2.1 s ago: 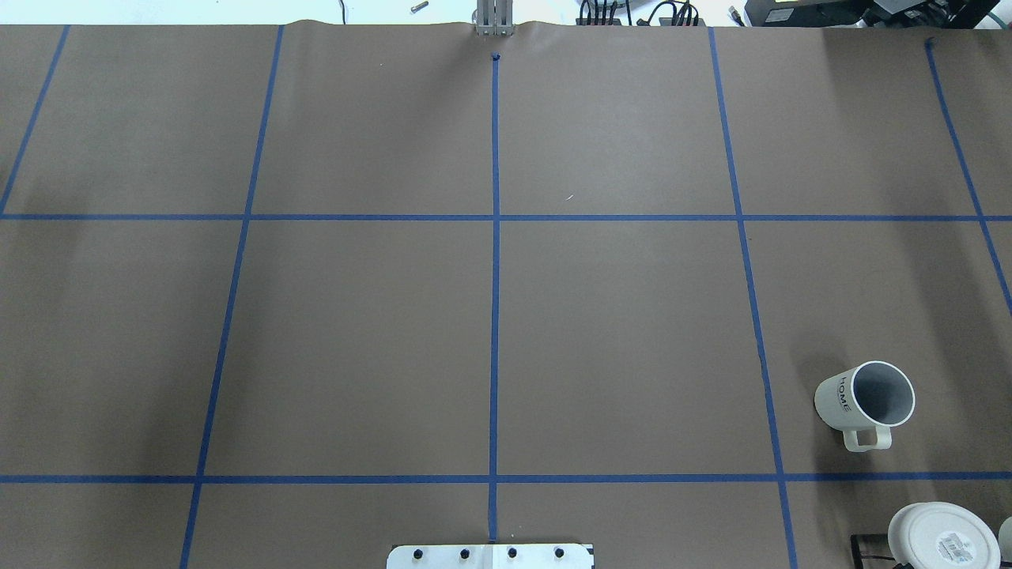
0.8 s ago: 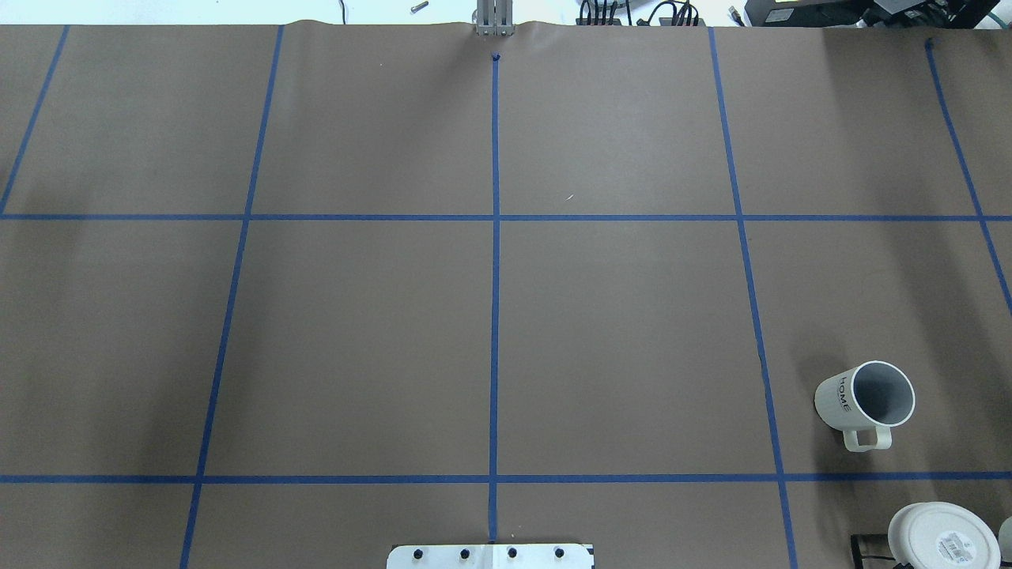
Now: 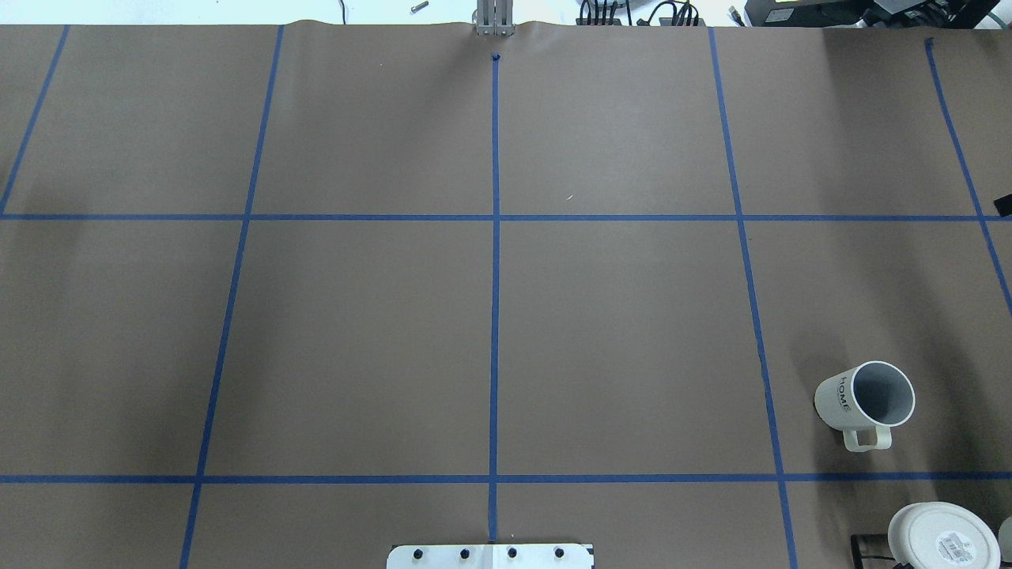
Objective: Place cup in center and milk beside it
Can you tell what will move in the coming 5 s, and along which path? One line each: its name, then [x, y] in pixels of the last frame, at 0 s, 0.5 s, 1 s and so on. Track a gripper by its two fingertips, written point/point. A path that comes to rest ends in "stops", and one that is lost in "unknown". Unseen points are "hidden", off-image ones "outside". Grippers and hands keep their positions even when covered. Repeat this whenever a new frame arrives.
white mug: [865, 400] [865, 400] [865, 400] [865, 400] [844, 371] [811, 325] [733, 244] [595, 183] [527, 200] [521, 214] [525, 212]
robot's right gripper: [996, 210]/outside [902, 278]/[942, 265] [891, 354]/[926, 333] [868, 376]/[900, 351] [871, 385]/[885, 373] [861, 358]/[863, 357] [757, 228]/[760, 228] [610, 169]/[613, 169] [553, 189]/[556, 188] [531, 193]/[550, 189] [515, 154]/[572, 145]

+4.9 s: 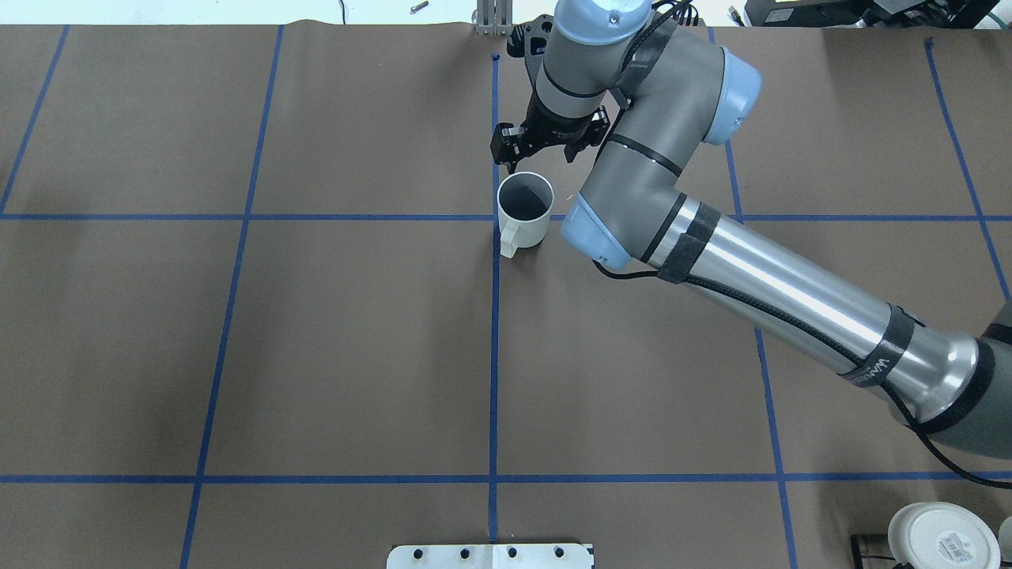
robot's right gripper: [514, 167]/[566, 157] [583, 120]/[643, 118] [738, 120]/[796, 117] [815, 136]/[870, 128] [830, 141]/[884, 133] [829, 142]/[883, 133] [829, 141]/[882, 132] [829, 142]/[883, 133] [827, 143]/[880, 134] stops

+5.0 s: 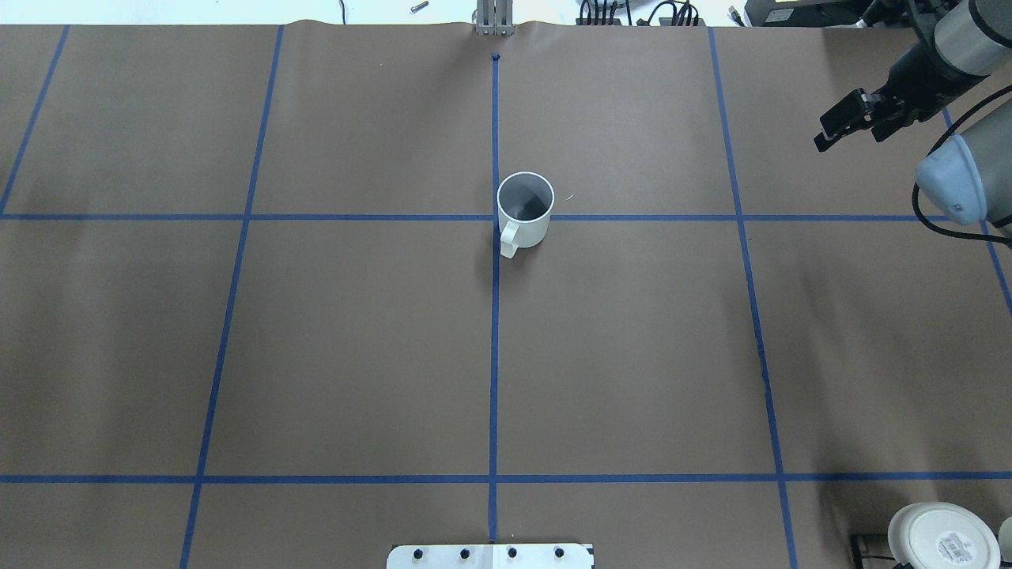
blue and white milk carton: hidden hidden hidden hidden [89, 143] [220, 158] [351, 172] [441, 187] [455, 193] [463, 196] [463, 196]
robot's left gripper: outside outside outside outside [25, 101]/[55, 104] [208, 124]/[240, 123] [345, 145]/[376, 143] [418, 162]/[449, 161] [437, 174]/[467, 173] [437, 177]/[483, 174] [387, 129]/[456, 121]
robot's right gripper: [820, 147]/[873, 137] [820, 148]/[874, 138] [820, 148]/[874, 139] [822, 148]/[875, 138] [833, 146]/[887, 137] [839, 147]/[893, 138] [838, 146]/[892, 137] [838, 147]/[892, 138] [838, 148]/[892, 139] [838, 147]/[891, 138] [857, 149]/[912, 143]

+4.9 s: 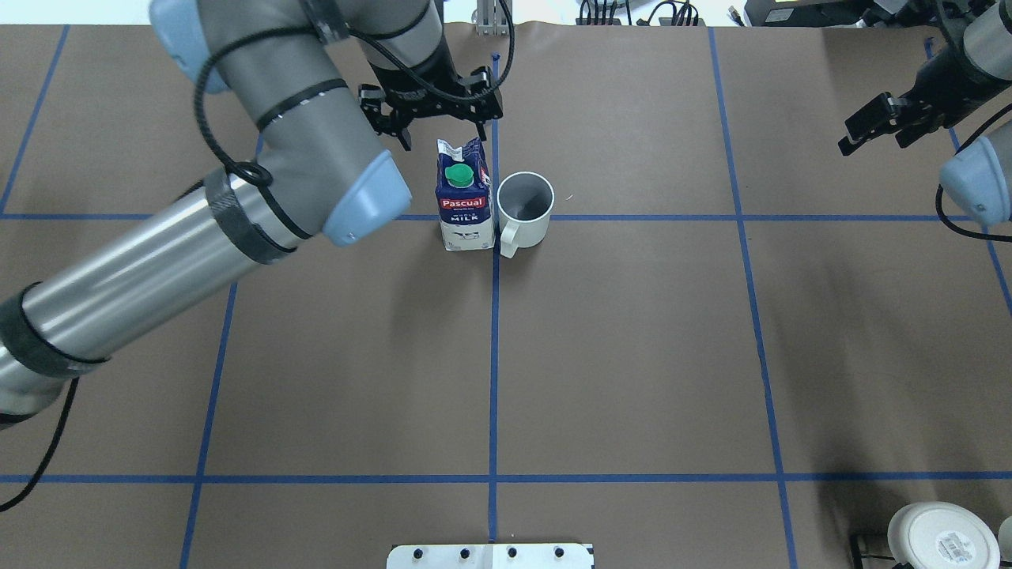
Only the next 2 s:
robot's left gripper: [411, 145]/[479, 137] [189, 103]/[258, 107] outside/[11, 126] outside outside
robot's right gripper: [846, 150]/[900, 142] [944, 154]/[1003, 149] [1010, 184]/outside outside outside

